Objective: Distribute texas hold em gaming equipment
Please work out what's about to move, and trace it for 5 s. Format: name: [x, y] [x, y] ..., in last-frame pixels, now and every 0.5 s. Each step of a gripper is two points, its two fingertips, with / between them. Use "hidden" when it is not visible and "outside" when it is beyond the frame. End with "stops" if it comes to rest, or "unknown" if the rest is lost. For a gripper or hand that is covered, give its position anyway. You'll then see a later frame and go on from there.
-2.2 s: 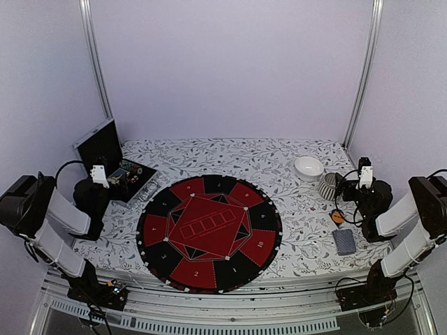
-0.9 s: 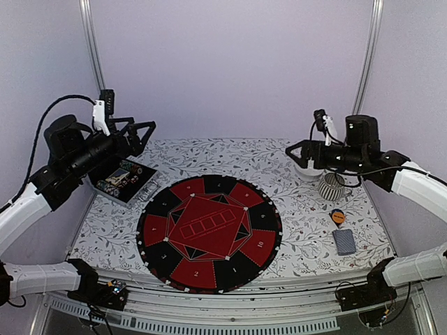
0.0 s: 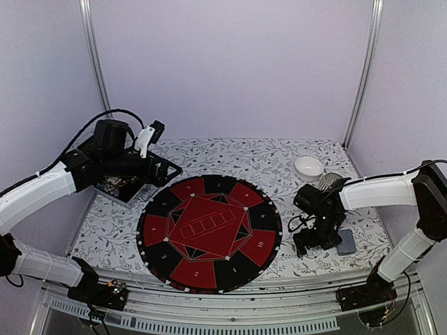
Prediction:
clear round dealer button: [312, 249] [304, 239] [269, 221] [259, 216] stops
orange big blind button: hidden [338, 217] [338, 217] [338, 217] [338, 217] [338, 217] [336, 217] [334, 218] [327, 219] [296, 225] [293, 226]
blue small blind button: hidden [337, 214] [337, 214] [337, 214] [337, 214] [337, 214] hidden hidden hidden hidden [293, 223]
black triangular all-in marker: hidden [337, 219] [337, 219] [337, 219] [337, 219] [337, 219] [336, 219] [333, 220] [327, 221] [296, 227] [293, 228]
robot's left gripper: [161, 160]/[181, 171] [157, 161]/[178, 174] [153, 162]/[174, 177] stops
robot's right gripper: [299, 255]/[324, 249] [300, 246]/[316, 242] [255, 212]/[269, 207] [247, 219]/[269, 208] [286, 203]/[311, 196] [327, 201]/[351, 204] [333, 205]/[350, 208] [328, 213]/[346, 215] [320, 215]/[336, 216] [285, 223]/[302, 220] [278, 228]/[300, 222]

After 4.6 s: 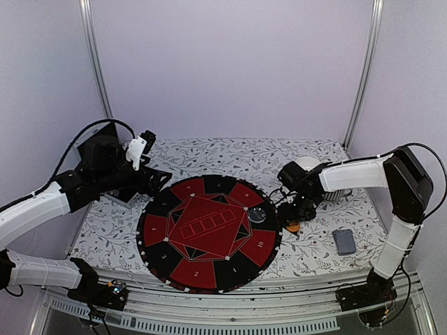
orange big blind button: [293, 225] [293, 226] [293, 226] [294, 227] [294, 224] [295, 219] [288, 213] [277, 213] hidden hidden hidden
robot's left gripper: [150, 161]/[171, 176] [150, 161]/[171, 176] [150, 160]/[171, 176] [150, 160]/[171, 176] [150, 160]/[171, 176] [150, 160]/[171, 176] [150, 160]/[171, 176] [159, 163]/[177, 177] [212, 200]/[217, 205] [217, 202]/[220, 205] [218, 207]/[219, 207]
robot's right gripper: [281, 225]/[298, 221] [279, 230]/[302, 223] [283, 226]/[303, 218] [285, 227]/[301, 221] [287, 227]/[299, 222] [289, 222]/[300, 217] [282, 212]/[294, 206] [271, 213]/[282, 207] [225, 213]/[234, 198] [211, 215]/[220, 199] [212, 216]/[222, 197]

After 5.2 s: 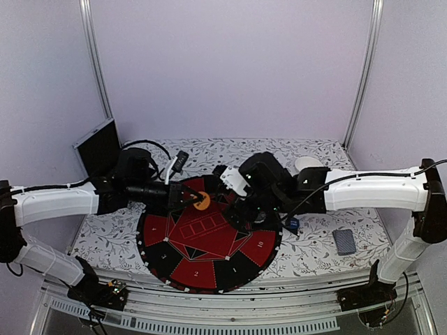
orange big blind button: [202, 200] [156, 159] [149, 166] [149, 166] [148, 166] stops
robot's left gripper: [201, 197]/[201, 197] [153, 156]/[154, 156] [148, 163]/[149, 163] [148, 164]/[148, 164] stops
robot's right gripper: [225, 210]/[245, 183] [286, 216]/[305, 208] [286, 225]/[301, 220] [287, 224]/[298, 220] [286, 216]/[298, 211] [248, 203]/[258, 196] [238, 194]/[249, 187] [236, 202]/[246, 195] [212, 265]/[220, 255] [215, 270]/[223, 259] [219, 274]/[227, 263]

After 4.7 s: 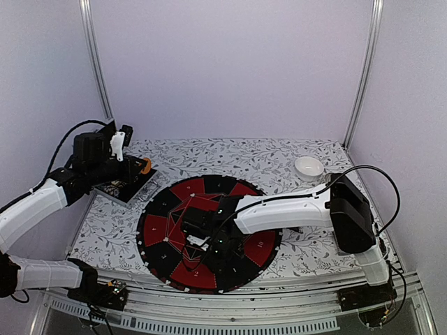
orange big blind button: [145, 165] [145, 165] [147, 166] [151, 210] [152, 223] [152, 230] stops
robot's left gripper: [144, 163]/[145, 163] [144, 163]/[145, 163] [145, 164]/[146, 164] [150, 208]/[150, 208] [150, 226]/[151, 226] [142, 228]/[152, 219] [127, 201]/[142, 191] [123, 150]/[144, 145] [119, 154]/[143, 148] [113, 155]/[133, 150] [109, 184]/[121, 186]
robot's right gripper: [215, 271]/[223, 260] [220, 275]/[228, 263] [214, 283]/[231, 259] [221, 246]/[242, 223] [232, 252]/[252, 230] [232, 247]/[253, 226] [260, 205]/[285, 193] [283, 187]/[308, 182] [289, 205]/[314, 198] [285, 194]/[308, 184] [283, 193]/[306, 182]

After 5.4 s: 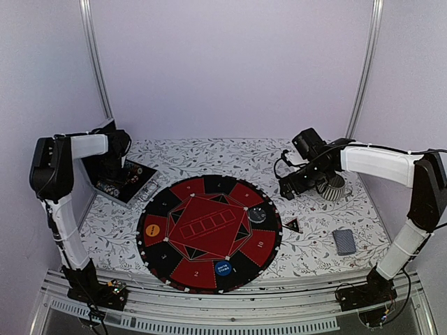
small stack of poker chips: [114, 191] [114, 191] [114, 191] [114, 191] [114, 191] [121, 170] hidden hidden hidden hidden hidden
robot's left gripper: [109, 185]/[118, 187] [109, 187]/[117, 190] [111, 189]/[119, 191] [114, 190]/[122, 192] [111, 191]/[117, 192] [110, 175]/[114, 175] [163, 129]/[167, 129] [188, 139]/[191, 138] [191, 139]/[194, 138] [192, 137]/[195, 136] [194, 140]/[197, 139]
robot's right gripper: [282, 194]/[305, 183] [282, 195]/[304, 185] [282, 195]/[304, 185] [282, 196]/[304, 186] [282, 197]/[304, 186] [279, 197]/[300, 186] [235, 166]/[254, 146] [189, 161]/[206, 132] [187, 146]/[201, 125] [189, 144]/[197, 131] [192, 146]/[200, 133]

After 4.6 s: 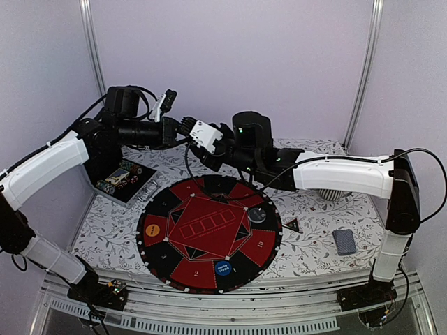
robot's left gripper: [192, 137]/[195, 136] [194, 140]/[197, 139] [195, 143]/[200, 141] [192, 144]/[203, 141] [163, 146]/[181, 140] [133, 157]/[156, 154] [127, 163]/[151, 161] [126, 165]/[150, 164] stops
robot's right gripper: [190, 143]/[198, 131] [192, 146]/[200, 134] [193, 147]/[200, 134] [195, 149]/[202, 137] [204, 158]/[212, 146] [228, 186]/[236, 176] [238, 244]/[245, 236] [238, 261]/[245, 252] [237, 264]/[244, 254] [238, 264]/[245, 252] [235, 269]/[250, 245]

